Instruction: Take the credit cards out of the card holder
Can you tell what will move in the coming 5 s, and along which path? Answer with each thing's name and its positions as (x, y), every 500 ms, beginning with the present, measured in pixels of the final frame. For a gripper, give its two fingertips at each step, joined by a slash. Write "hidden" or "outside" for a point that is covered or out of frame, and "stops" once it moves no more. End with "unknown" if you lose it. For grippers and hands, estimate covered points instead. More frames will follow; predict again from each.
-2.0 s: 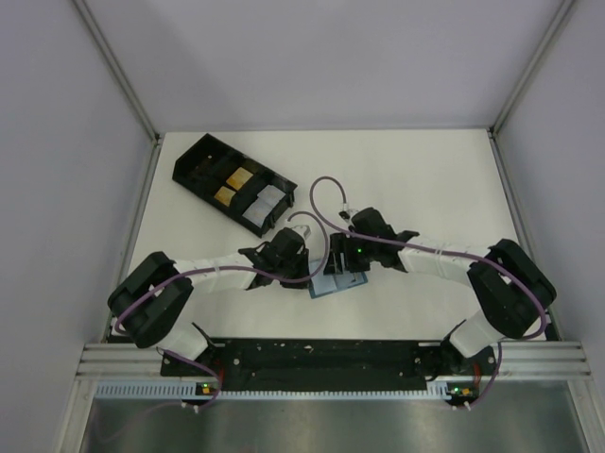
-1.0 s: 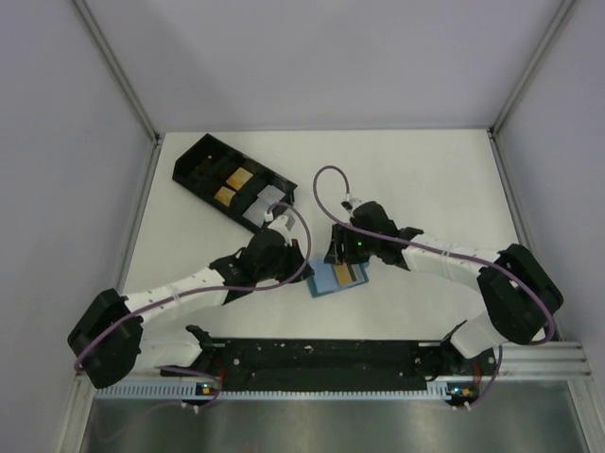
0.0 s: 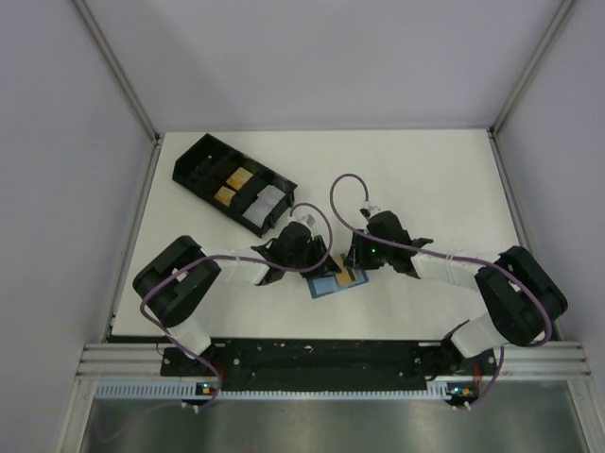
gold credit card: (343, 270) (341, 270) (338, 270) (329, 274) (316, 274) (312, 260) (314, 239) (315, 247) (315, 240) (313, 231) (314, 226)
robot's left gripper: (333, 273)/(340, 270) (334, 273)/(336, 271) (333, 273)/(333, 273) (323, 277)/(323, 277) (309, 279)/(309, 279) (307, 261)/(307, 261) (304, 244)/(304, 244) (303, 251)/(303, 251) (299, 240)/(304, 253) (270, 225)/(291, 225) (298, 225)/(309, 216)
robot's right gripper: (346, 263)/(352, 263) (345, 264)/(350, 264) (350, 265)/(350, 265) (350, 265)/(350, 265) (352, 265)/(352, 265) (347, 245)/(361, 244) (347, 243)/(354, 224) (325, 250)/(324, 229) (316, 245)/(316, 245) (321, 233)/(321, 233) (318, 228)/(318, 228)

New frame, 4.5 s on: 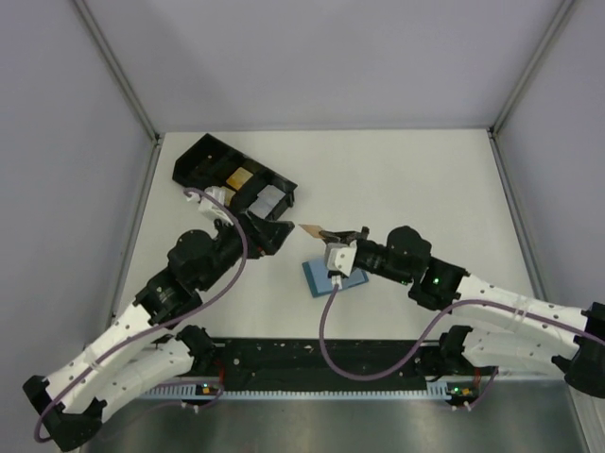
gold credit card: (313, 230) (313, 226) (306, 224) (279, 217) (242, 198) (234, 176) (234, 174) (237, 177) stops
robot's left gripper: (272, 226)/(292, 223) (299, 224)/(309, 216) (311, 222)/(311, 222) (272, 217)/(272, 217) (235, 195)/(235, 195) (229, 165)/(229, 165) (231, 169)/(231, 169) (231, 180)/(234, 166) (219, 191)/(226, 172) (263, 212)/(278, 204) (311, 261)/(320, 260)
robot's right gripper: (320, 233)/(320, 233) (318, 227)/(318, 227) (316, 231)/(316, 230) (332, 238)/(356, 209) (341, 249)/(371, 229) (342, 254)/(371, 232) (344, 255)/(372, 233) (345, 256)/(373, 233) (348, 258)/(377, 238) (339, 257)/(365, 246) (335, 262)/(355, 257)

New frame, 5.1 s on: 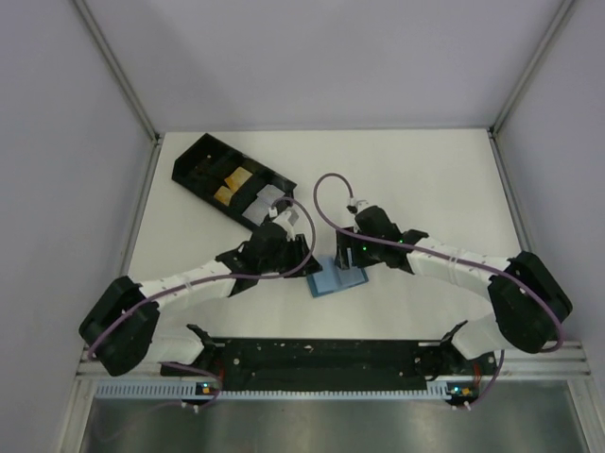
robot's left gripper: (313, 268)/(321, 267) (312, 282)/(314, 282) (312, 285)/(313, 285) (313, 284)/(314, 284) (303, 277)/(304, 277) (299, 268)/(300, 268) (310, 266)/(312, 265) (322, 271)/(331, 267) (325, 277)/(331, 274) (330, 277)/(334, 275) (331, 278)/(331, 278)
robot's right gripper: (337, 262)/(356, 258) (338, 267)/(354, 263) (337, 270)/(346, 269) (323, 275)/(332, 273) (317, 277)/(325, 275) (309, 282)/(319, 279) (320, 257)/(330, 254) (341, 266)/(349, 265) (346, 270)/(350, 270) stops

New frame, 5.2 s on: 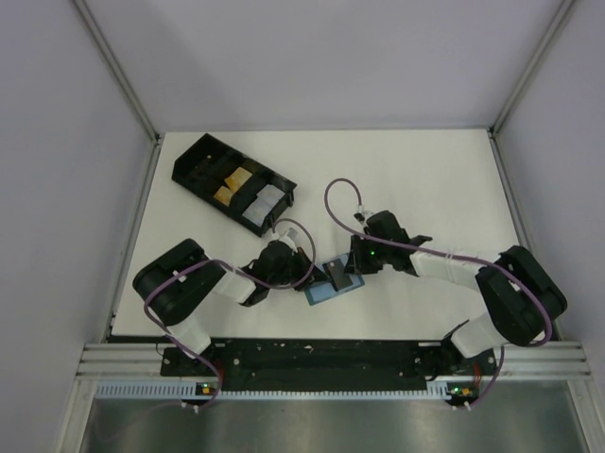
black credit card: (337, 275) (335, 276) (323, 282) (314, 280) (315, 278) (318, 267) (316, 263) (310, 257) (287, 239) (264, 222) (216, 180)
robot's left gripper: (330, 279)/(330, 279) (328, 281)/(328, 281) (317, 288)/(317, 288) (308, 283)/(308, 283) (308, 282)/(308, 282) (311, 271)/(311, 271) (307, 269)/(311, 268) (309, 267)/(314, 266) (314, 260)/(314, 260) (266, 225)/(266, 225) (216, 180)/(216, 180)
robot's right gripper: (345, 271)/(348, 271) (342, 269)/(344, 269) (344, 267)/(345, 267) (345, 266)/(348, 266) (328, 264)/(339, 263) (321, 267)/(325, 266) (321, 264)/(321, 264) (320, 261)/(320, 261) (321, 260)/(321, 260) (324, 263)/(334, 261) (339, 259)/(359, 252)

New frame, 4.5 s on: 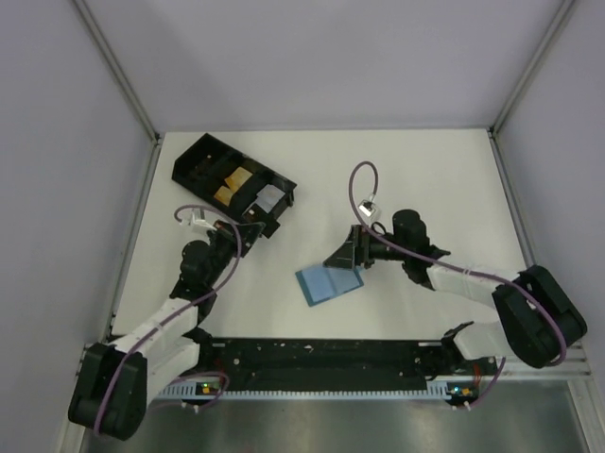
black credit card: (263, 221) (213, 178) (200, 152) (201, 155) (198, 163) hidden hidden (195, 172) stops
robot's left gripper: (264, 223)/(264, 223) (214, 178)/(214, 178) (200, 151)/(200, 151) (204, 156)/(204, 155) (206, 165)/(206, 164) (193, 177)/(200, 161) (196, 194)/(205, 179) (266, 231)/(280, 227) (304, 273)/(314, 274) (309, 287)/(310, 287) (309, 289)/(310, 289)
robot's right gripper: (324, 263)/(335, 260) (339, 259)/(360, 252) (343, 258)/(365, 249) (344, 258)/(366, 248) (344, 258)/(366, 249) (346, 258)/(368, 248) (347, 261)/(369, 253) (337, 260)/(357, 253) (333, 262)/(351, 258) (339, 273)/(355, 269) (339, 274)/(351, 271)

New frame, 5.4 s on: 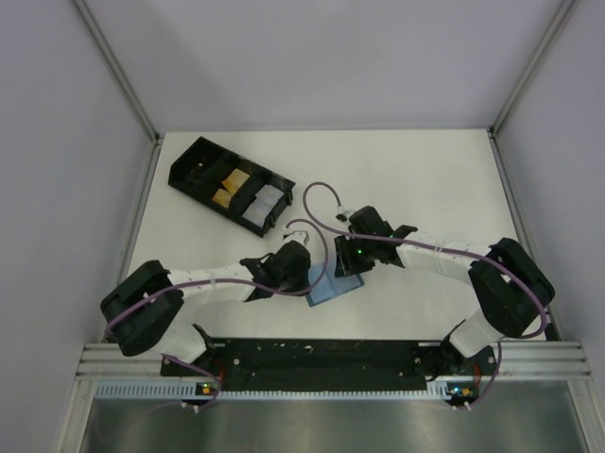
robot's left gripper: (310, 289)/(310, 289) (309, 289)/(309, 289) (309, 289)/(309, 289) (309, 289)/(309, 289) (310, 289)/(310, 289) (310, 289)/(310, 289) (310, 289)/(310, 289) (310, 289)/(310, 289) (312, 288)/(312, 288) (302, 285)/(302, 285) (300, 275)/(302, 274)
robot's right gripper: (336, 275)/(344, 273) (323, 281)/(333, 277) (330, 268)/(347, 263) (332, 273)/(350, 267) (333, 272)/(351, 266) (335, 274)/(354, 268) (335, 275)/(352, 270) (331, 277)/(346, 272) (318, 283)/(332, 278) (311, 287)/(324, 283) (311, 283)/(324, 278)

